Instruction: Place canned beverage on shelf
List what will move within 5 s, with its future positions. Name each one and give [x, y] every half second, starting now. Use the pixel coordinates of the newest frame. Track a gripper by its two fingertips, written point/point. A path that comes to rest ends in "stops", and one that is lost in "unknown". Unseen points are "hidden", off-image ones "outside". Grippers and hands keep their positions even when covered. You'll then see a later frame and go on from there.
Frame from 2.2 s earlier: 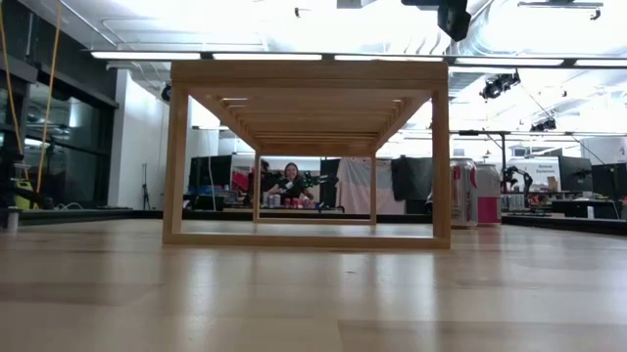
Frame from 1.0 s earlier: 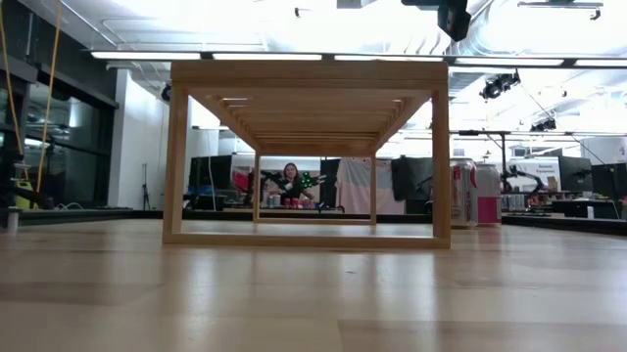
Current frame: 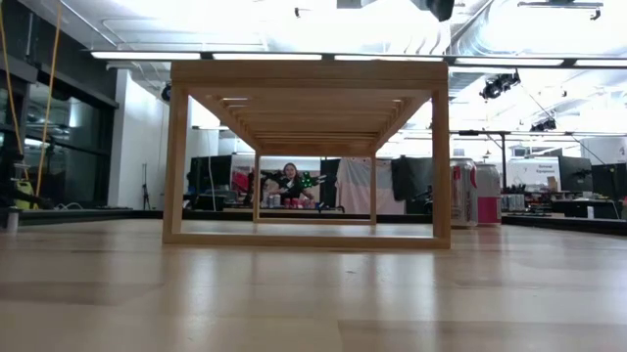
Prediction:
silver Diet Coke can: hidden hidden [265, 0] [275, 3] [290, 2] [321, 6] [384, 18] [353, 26] [322, 35] [296, 41] [294, 40]
robot's left gripper: outside outside outside outside outside [247, 4]/outside outside [286, 10]/outside [278, 11]/outside [292, 43]/[314, 20] [296, 51]/[318, 34]
robot's right gripper: outside outside outside outside outside/[275, 10] outside/[307, 15] [370, 17]/[378, 40] [324, 33]/[345, 49] [285, 43]/[308, 59] [280, 53]/[304, 66] [278, 55]/[302, 68]

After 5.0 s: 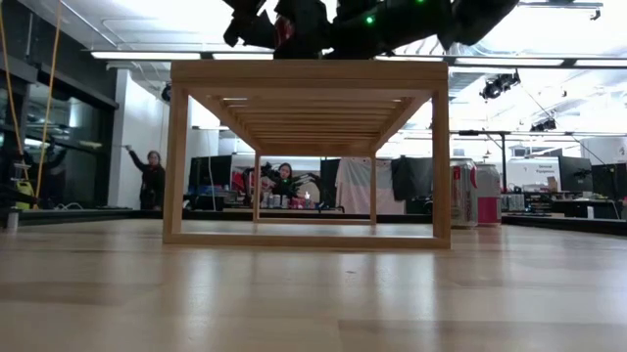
silver Diet Coke can: [294, 40] [275, 45] [259, 13] [258, 34] [257, 54] [257, 75] stops
robot's left gripper: [296, 51]/[318, 34] [275, 51]/[296, 38] [270, 11]/outside [268, 54]/[269, 40] [269, 69]/[273, 60] [266, 75]/[270, 64] [268, 64]/[274, 51] [272, 23]/[279, 1] outside outside outside
robot's right gripper: [278, 55]/[302, 68] [283, 36]/[309, 55] outside/[340, 4] outside outside outside outside outside outside/[391, 4] [457, 104]/[492, 112] [443, 148]/[479, 158]

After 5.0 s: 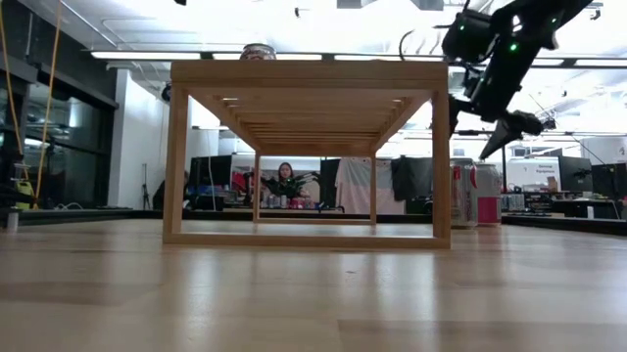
silver Diet Coke can: [459, 194] [459, 194] [482, 186] [462, 21] hidden hidden hidden hidden hidden hidden hidden
robot's right gripper: [443, 148]/[479, 158] [436, 171]/[472, 179] [458, 169]/[488, 170] outside/[456, 19] outside outside outside outside outside outside outside

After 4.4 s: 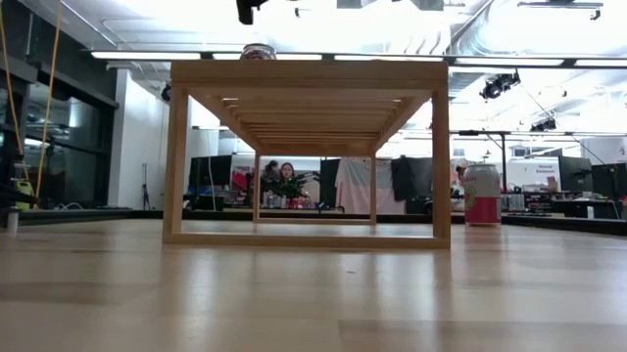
silver Diet Coke can: hidden hidden [312, 0] hidden hidden [338, 18] [320, 40] [305, 63] [305, 73] stops
robot's left gripper: outside outside outside [292, 9]/outside outside outside stops
robot's right gripper: outside outside outside outside outside outside/[345, 7] [295, 8]/[313, 29] [291, 46]/[311, 62] [289, 58]/[309, 73] stops

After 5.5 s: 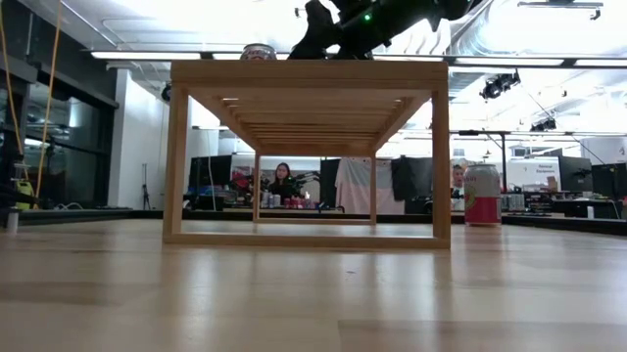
robot's left gripper: outside outside outside outside outside outside [222, 53]/[222, 51] [222, 66]/[222, 66] [235, 86]/[235, 86] [244, 94]/[244, 94] [237, 81]/[237, 81]
robot's right gripper: [292, 62]/[314, 74] [291, 61]/[314, 74] [292, 52]/[315, 67] [310, 6]/[333, 31] outside [338, 46]/[338, 47] [325, 72]/[325, 72] [324, 80]/[324, 80] [327, 84]/[327, 84] [320, 83]/[320, 83] [330, 87]/[330, 87]

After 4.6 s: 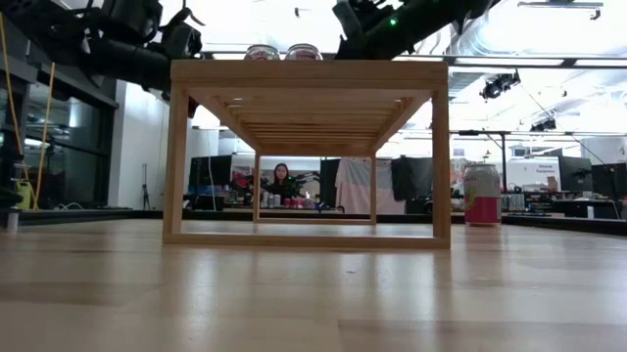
robot's left gripper: [244, 94]/[244, 94] [233, 76]/[233, 76] [226, 26]/[226, 26] outside outside outside [222, 0]/outside outside outside outside outside
robot's right gripper: [319, 85]/[319, 85] [337, 87]/[337, 87] [403, 69]/[403, 69] [456, 83]/[456, 83] [454, 90]/[454, 90] [440, 74]/[440, 74] [443, 77]/[443, 77] outside outside outside outside

